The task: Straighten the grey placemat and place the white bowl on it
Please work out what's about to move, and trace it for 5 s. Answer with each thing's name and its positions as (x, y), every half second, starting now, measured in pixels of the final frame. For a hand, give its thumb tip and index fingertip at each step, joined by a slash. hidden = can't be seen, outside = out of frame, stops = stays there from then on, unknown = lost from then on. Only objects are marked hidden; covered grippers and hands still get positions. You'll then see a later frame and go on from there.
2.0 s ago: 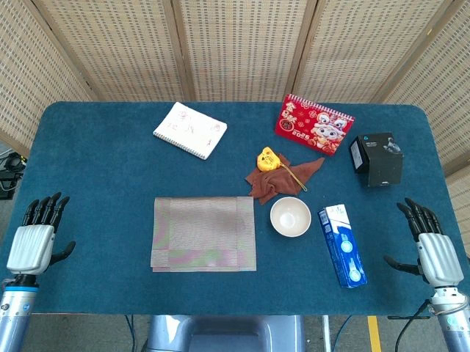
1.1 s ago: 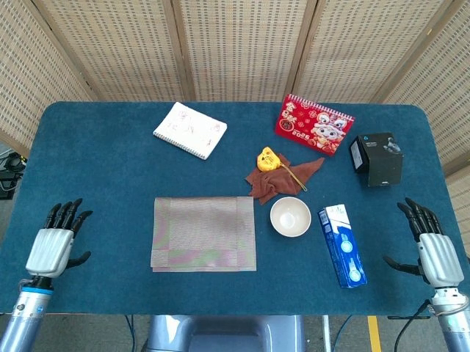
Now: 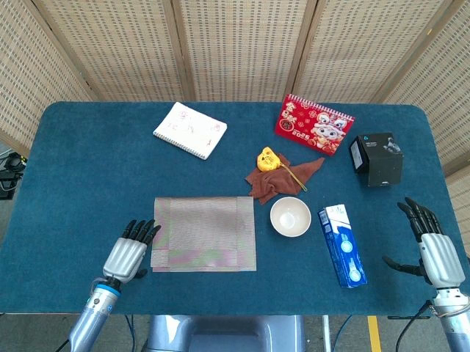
grey woven placemat: (204, 234) (204, 234) (206, 232) (205, 232) (203, 239) (198, 236) (193, 230) (190, 216) (187, 208) stops
left robot hand: (146, 271)/(160, 226) (156, 269)/(169, 225) (159, 263)/(173, 224) (161, 253)/(172, 227) (159, 249)/(165, 236) (148, 230)/(154, 218) (142, 200)/(145, 189) (141, 180)/(143, 165) (134, 176)/(135, 145) (119, 183)/(118, 141) (84, 216)/(77, 169)

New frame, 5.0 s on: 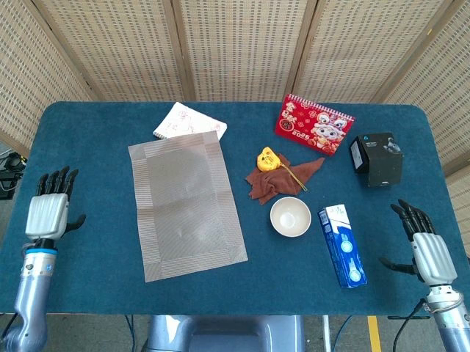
white bowl: (290, 217) (290, 217) (290, 217) (290, 217) (290, 217) (290, 217) (291, 214) (299, 197) (312, 174) (325, 160) (323, 176)
left robot hand: (84, 216)/(77, 169) (63, 239)/(53, 195) (60, 239)/(49, 194) (56, 238)/(43, 193) (56, 238)/(44, 193) (60, 238)/(51, 197) (62, 238)/(53, 198) (63, 238)/(55, 199) (62, 236)/(53, 199) stops
right robot hand: (379, 258)/(391, 205) (372, 262)/(377, 213) (353, 263)/(352, 223) (304, 254)/(297, 222) (295, 246)/(291, 219) (291, 239)/(292, 228) (292, 236)/(295, 229) (298, 219)/(303, 214) (312, 196)/(316, 191) (328, 181)/(329, 177) (321, 194)/(325, 185)

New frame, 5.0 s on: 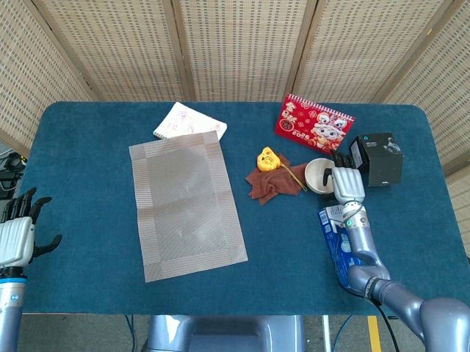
left robot hand: (61, 235)/(51, 198) (60, 235)/(50, 198) (60, 236)/(48, 195) (50, 235)/(34, 193) (46, 235)/(31, 193) (43, 234)/(26, 191) stops
right robot hand: (321, 194)/(325, 185) (317, 201)/(316, 167) (288, 240)/(281, 199) (256, 258)/(247, 218) (256, 270)/(248, 227) (247, 269)/(239, 227) (241, 266)/(234, 223) (238, 258)/(232, 220) (234, 247)/(227, 223) (237, 255)/(231, 244) (236, 257)/(232, 247)

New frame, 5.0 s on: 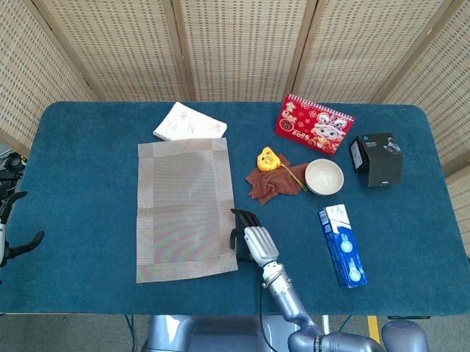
grey woven placemat: (185, 210) (185, 210) (187, 210) (192, 210) (207, 212) (225, 211) (241, 215) (255, 218) (268, 224) stops
left robot hand: (43, 232)/(26, 192) (43, 231)/(26, 192) (43, 231)/(27, 192) (45, 231)/(28, 192) (48, 232)/(33, 194) (50, 233)/(35, 194) (51, 233)/(37, 195) (52, 234)/(38, 196) (54, 235)/(41, 197) (65, 233)/(55, 193) (85, 226)/(82, 183)
right robot hand: (236, 257)/(232, 247) (236, 256)/(236, 251) (238, 254)/(239, 250) (245, 251)/(245, 245) (265, 244)/(265, 238) (294, 227)/(293, 220) (315, 207)/(315, 200) (331, 195)/(326, 180) (351, 199)/(350, 160) (365, 216)/(383, 162) (379, 234)/(400, 182)

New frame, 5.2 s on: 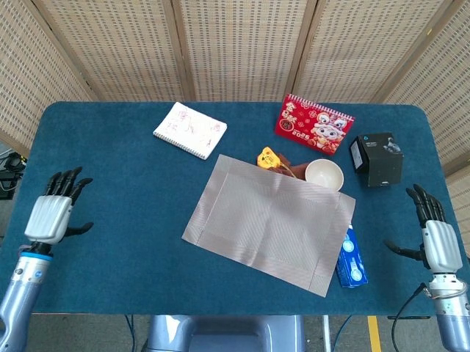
grey woven placemat: (269, 224) (269, 224) (269, 224) (271, 223) (269, 224) (255, 229) (236, 239) (228, 246) (227, 249) stops
left robot hand: (93, 224)/(93, 179) (142, 227)/(154, 192) (173, 233)/(190, 206) (191, 235)/(206, 216) (193, 235)/(202, 225) (178, 241)/(183, 234) (159, 263)/(165, 255) (150, 281)/(157, 272) (150, 287)/(157, 279) (152, 291)/(164, 277) (151, 289)/(176, 253)
right robot hand: (385, 241)/(407, 189) (394, 237)/(420, 186) (399, 235)/(428, 183) (397, 235)/(427, 183) (394, 236)/(423, 184) (391, 238)/(418, 185) (389, 239)/(415, 186) stops

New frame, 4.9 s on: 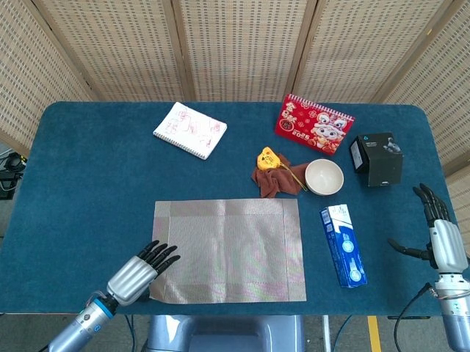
white bowl: (324, 177) (324, 177) (324, 177) (324, 177) (324, 177) (324, 177) (326, 173) (328, 170) (314, 176) (287, 200) (271, 219)
left robot hand: (153, 290)/(180, 257) (139, 281)/(154, 235) (106, 255)/(109, 205) (94, 246)/(91, 195) (92, 243)/(88, 193) stops
right robot hand: (388, 239)/(413, 188) (383, 239)/(403, 190) (367, 227)/(374, 191) (342, 206)/(346, 175) (329, 199)/(333, 176) (324, 196)/(328, 178) (326, 193)/(329, 183) (326, 191)/(329, 187) (316, 199)/(316, 194) (293, 225)/(291, 218) (276, 243)/(275, 238)

